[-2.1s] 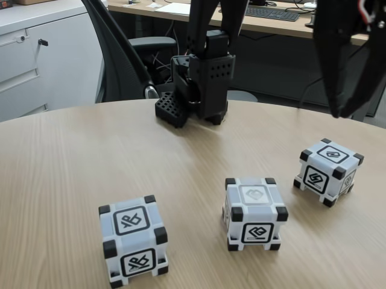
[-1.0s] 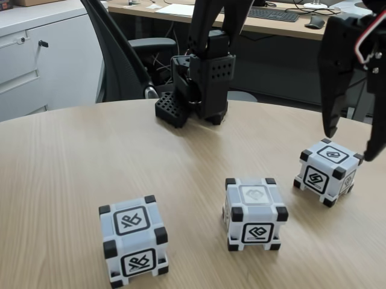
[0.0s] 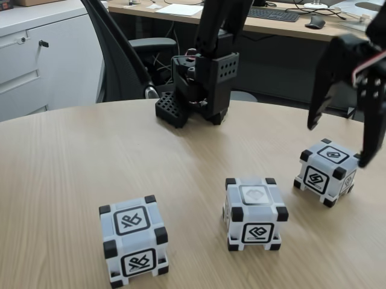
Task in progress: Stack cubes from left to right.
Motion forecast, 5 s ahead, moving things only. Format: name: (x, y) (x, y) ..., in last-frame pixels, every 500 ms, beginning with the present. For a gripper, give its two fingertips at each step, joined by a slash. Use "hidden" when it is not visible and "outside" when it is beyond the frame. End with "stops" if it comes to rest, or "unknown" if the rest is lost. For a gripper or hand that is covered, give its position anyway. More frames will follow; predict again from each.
white cube with interlocking-link symbol: (329, 172) (329, 172) (329, 172) (329, 172) (329, 172) (327, 171) (325, 170) (345, 148) (355, 121) (325, 122) (233, 129)
gripper: (313, 132)/(342, 161) (318, 125)/(363, 161) (309, 131)/(352, 170) (292, 136)/(328, 179) (294, 150)/(331, 192) (294, 162)/(327, 200) (299, 168)/(321, 191) (319, 156)/(345, 177) (334, 128)/(363, 143) (296, 129)/(318, 147) (212, 136)/(217, 156)

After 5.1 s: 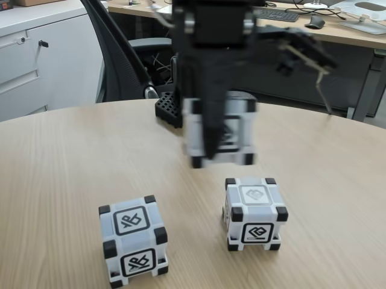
white cube with interlocking-link symbol: (220, 130) (157, 128) (135, 155) (130, 173) (126, 179) (127, 180) (129, 182) (130, 184) (124, 191) stops
gripper: (201, 136)/(203, 156) (152, 132)/(140, 151) (133, 155)/(118, 178) (132, 176)/(116, 202) (126, 177)/(109, 202) (127, 177)/(107, 202) (134, 179)/(115, 204) (133, 178)/(115, 204) (134, 177)/(105, 218) (158, 181)/(139, 227) (225, 183)/(230, 232)

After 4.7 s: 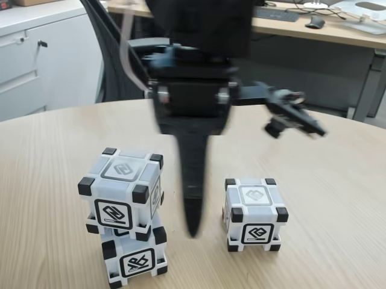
white cube with heart-like symbol: (255, 213) (255, 213) (255, 213) (255, 213) (255, 213) (255, 213) (250, 205) (274, 196) (272, 155) (265, 121) (219, 118)
gripper: (189, 183)/(181, 231) (239, 177)/(247, 226) (248, 165)/(256, 215) (241, 171)/(249, 222) (242, 182)/(252, 235) (240, 192)/(249, 238) (240, 192)/(245, 221) (259, 188)/(266, 216) (255, 146)/(260, 169) (258, 120)/(267, 135) (211, 121)/(209, 136)

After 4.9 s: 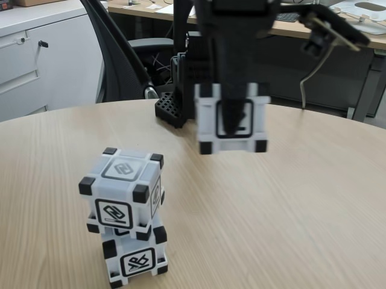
white cube with heart-like symbol: (232, 118) (167, 116) (138, 79) (115, 63) (111, 76) (112, 98) (102, 112) (98, 119) (103, 115) (107, 110) (111, 108)
gripper: (222, 121)/(223, 136) (173, 119)/(163, 133) (150, 109)/(135, 120) (125, 82)/(100, 80) (132, 100)/(106, 109) (129, 113)/(104, 127) (114, 120)/(86, 136) (116, 120)/(89, 136) (109, 114)/(81, 128) (107, 112)/(77, 124) (131, 116)/(105, 129)

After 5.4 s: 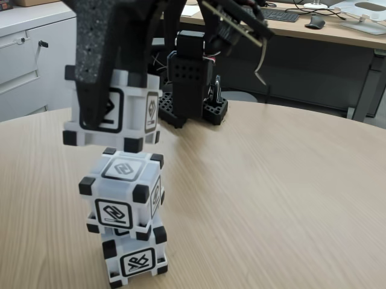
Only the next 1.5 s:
white cube with heart-like symbol: (112, 108) (115, 131) (111, 142) (109, 148)
gripper: (131, 116)/(104, 129) (132, 130)/(106, 147) (132, 128)/(88, 158) (165, 131)/(135, 170)

